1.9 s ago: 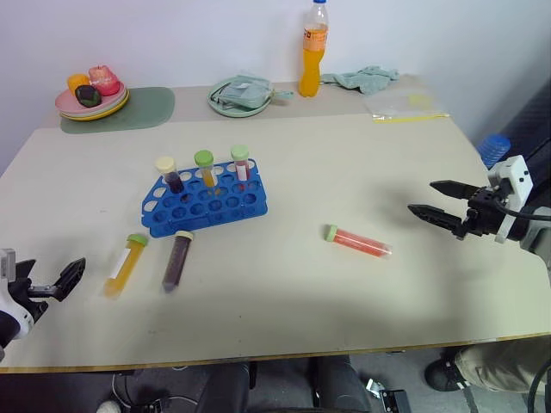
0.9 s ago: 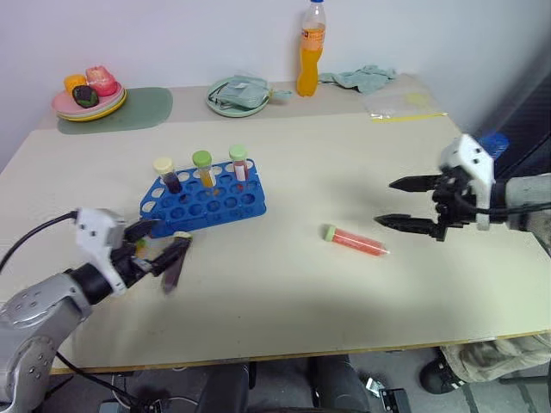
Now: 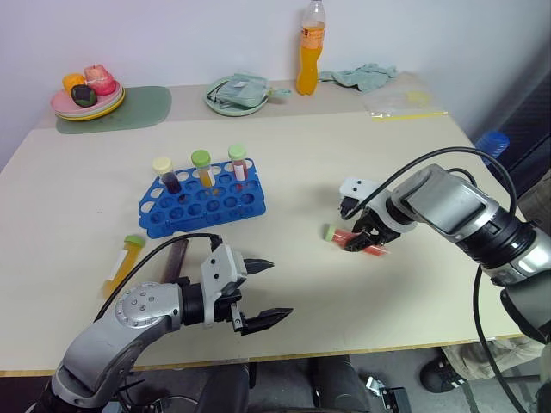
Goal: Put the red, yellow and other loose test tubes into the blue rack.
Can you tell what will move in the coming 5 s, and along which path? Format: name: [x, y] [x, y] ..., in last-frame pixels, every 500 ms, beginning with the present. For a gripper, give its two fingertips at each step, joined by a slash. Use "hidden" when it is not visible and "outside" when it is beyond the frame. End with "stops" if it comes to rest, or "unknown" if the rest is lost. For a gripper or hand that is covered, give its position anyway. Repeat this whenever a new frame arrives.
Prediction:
red test tube with green cap: [357, 242] [315, 217] [274, 191] [240, 170] [239, 175] [237, 180] [237, 188] [238, 190] [238, 190] [240, 190] [248, 189]
yellow test tube with green cap: [125, 266] hidden hidden hidden hidden hidden [116, 270] [116, 270] [116, 270] [92, 235] [84, 156]
left gripper: [275, 265]/[294, 309] [237, 248]/[261, 282] [198, 231]/[229, 256] [169, 217]/[203, 235] [173, 217]/[208, 235] [177, 218]/[212, 236] [178, 217]/[213, 234] [119, 213]/[161, 226] [115, 239]/[139, 250] [85, 221]/[107, 225] [69, 152]/[97, 150]
right gripper: [353, 230]/[344, 249] [315, 206]/[304, 220] [277, 182]/[263, 192] [248, 162]/[231, 168] [246, 166]/[229, 173] [244, 171]/[227, 178] [244, 157]/[219, 174] [272, 161]/[250, 190] [278, 210]/[269, 249] [276, 222]/[268, 263] [273, 224]/[264, 263]

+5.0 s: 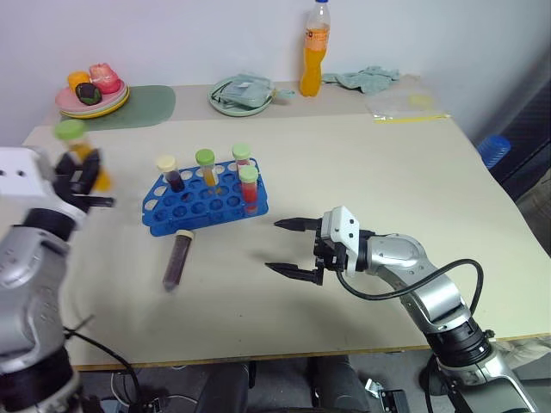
yellow test tube with green cap: [84, 156] [183, 176] [205, 180] [208, 183] [210, 196] [210, 196] [210, 196] [211, 196] [213, 196] stops
dark purple test tube with cream cap: [177, 261] [177, 261] hidden hidden hidden hidden [177, 261] [176, 249] [176, 221] [176, 193] [178, 183]
left gripper: [69, 152]/[97, 150] [170, 170]/[194, 169] [193, 175]/[214, 174] [196, 176]/[222, 175] [192, 184]/[234, 187] [183, 211]/[214, 215] [174, 239]/[194, 242] [169, 240]/[184, 242] [168, 214]/[184, 216] [167, 188]/[185, 190] [168, 179]/[186, 180]

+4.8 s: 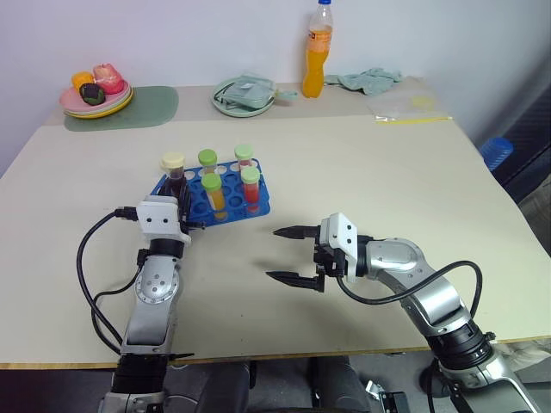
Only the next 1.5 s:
dark purple test tube with cream cap: [177, 182] [178, 183] [176, 191] [173, 202]
left gripper: [168, 178]/[186, 180] [168, 179]/[187, 180] [154, 183]/[184, 186] [133, 188]/[178, 193]

